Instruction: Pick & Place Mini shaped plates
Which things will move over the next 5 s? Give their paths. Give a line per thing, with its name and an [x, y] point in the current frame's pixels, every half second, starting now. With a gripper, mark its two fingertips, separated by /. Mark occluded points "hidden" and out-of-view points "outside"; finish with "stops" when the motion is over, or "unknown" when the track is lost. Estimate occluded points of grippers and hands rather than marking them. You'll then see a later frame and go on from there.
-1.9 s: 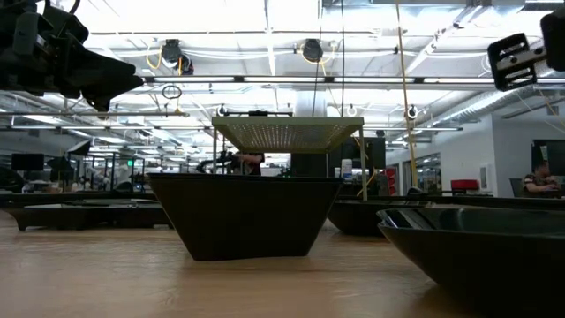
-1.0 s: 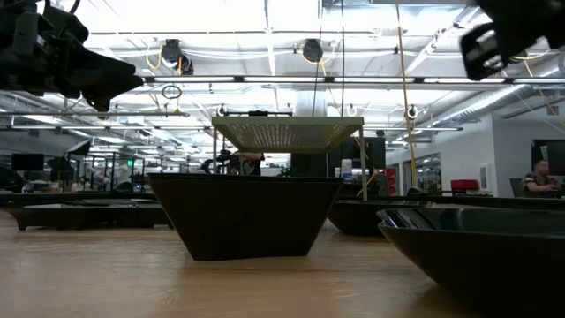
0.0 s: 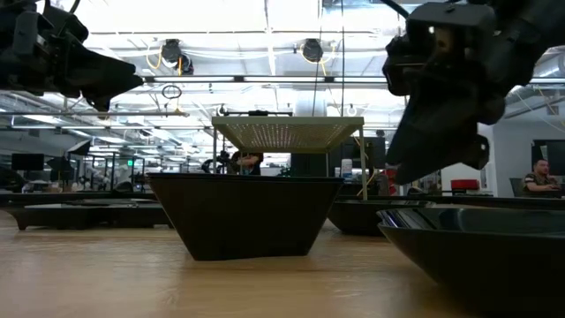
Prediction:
shallow black mini dish: [378, 217] [379, 217] [382, 217] [382, 217] [388, 218] [377, 192] [318, 91] [272, 75] [288, 94] [306, 108] hidden
robot's right gripper: [387, 147]/[395, 162] [405, 181]/[413, 193] [405, 179]/[412, 191] [407, 182]/[412, 190] [409, 186]/[411, 188] [399, 178]/[399, 178] [337, 88]/[337, 88] [286, 70]/[286, 70] [308, 88]/[308, 88] [325, 96]/[325, 96] [326, 97]/[329, 99]

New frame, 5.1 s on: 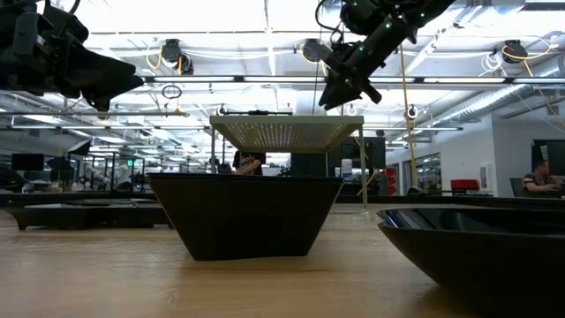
robot's right gripper: [326, 96]/[330, 99] [281, 30]/[283, 40] outside outside/[394, 32] [471, 152]/[438, 157] [484, 190]/[451, 194] [471, 191]/[456, 193] [464, 190]/[458, 191] stops

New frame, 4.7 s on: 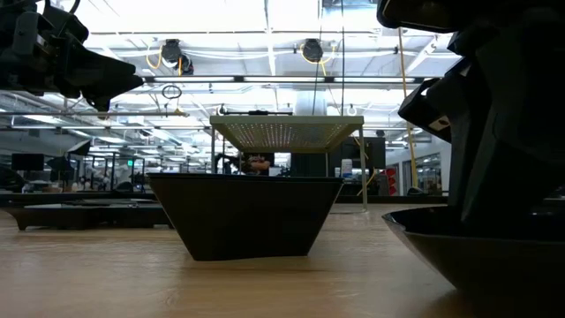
glossy black curved dish: [511, 258] [510, 257] [484, 232] [475, 230] [484, 247] [484, 247] [484, 247] [487, 243] [496, 233] [477, 125] [368, 26]
robot's right gripper: [461, 189]/[458, 189] [460, 189]/[457, 189] [454, 183]/[451, 183] [391, 76]/[389, 78] [411, 78]/[408, 90] [487, 83]/[475, 111] [494, 143]/[483, 163] [506, 187]/[496, 207] [486, 199]/[485, 200] [463, 127]/[462, 127] [361, 33]/[361, 33]

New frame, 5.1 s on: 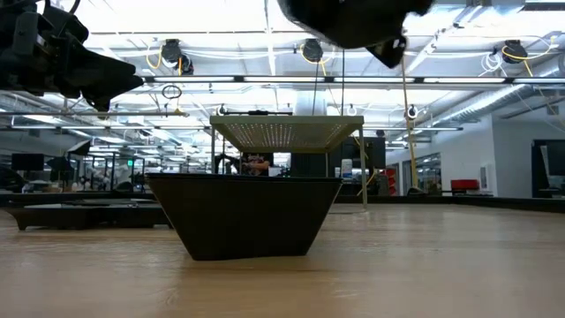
glossy black curved dish: [344, 14] [301, 61] [314, 87] [313, 100] [311, 108] hidden hidden hidden hidden hidden hidden
robot's left gripper: [144, 80]/[135, 69] [144, 80]/[135, 69] [144, 80]/[135, 69] [144, 80]/[135, 69] [144, 80]/[135, 69] [144, 79]/[135, 69] [144, 80]/[135, 69] [144, 80]/[135, 69] [144, 76]/[135, 66] [144, 77]/[136, 64] [145, 62]/[138, 47]
robot's right gripper: [345, 30]/[345, 30] [317, 55]/[317, 55] [334, 82]/[334, 82] [331, 95]/[331, 95] [328, 94]/[330, 95] [320, 80]/[325, 86] outside/[345, 6] [429, 35]/[422, 43] [443, 77]/[436, 80] [454, 68]/[450, 70] [461, 81]/[459, 82]

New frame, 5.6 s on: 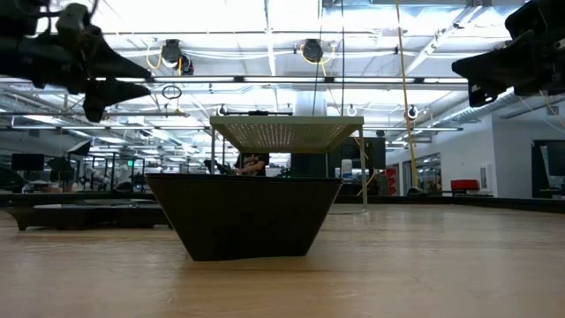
pointed black mini plate: [55, 213] [55, 213] [55, 213] [55, 213] [55, 212] [70, 194] [159, 101] [252, 42] [254, 94] [254, 115] [252, 116]
robot's left gripper: [153, 91]/[152, 76] [131, 148]/[135, 135] [59, 201]/[65, 197] [41, 215]/[46, 214] [46, 215]/[50, 213] [51, 199]/[51, 199] [173, 94]/[174, 94] [260, 44]/[260, 44] [261, 107]/[262, 106] [258, 125]/[258, 124] [256, 123]/[261, 120]

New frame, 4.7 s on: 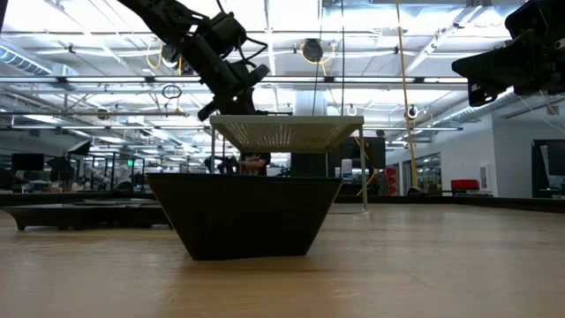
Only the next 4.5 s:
square black mini plate: [118, 208] [118, 208] [118, 208] [118, 208] [118, 208] [118, 208] [126, 199] [166, 150] [205, 102] [229, 72]
robot's left gripper: [257, 126]/[259, 124] [243, 109]/[247, 106] [157, 142]/[165, 139] [113, 197]/[126, 196] [101, 206]/[111, 206] [106, 206]/[110, 206] [111, 201]/[112, 201] [146, 155]/[146, 155] [199, 98]/[199, 98] [224, 60]/[224, 60]

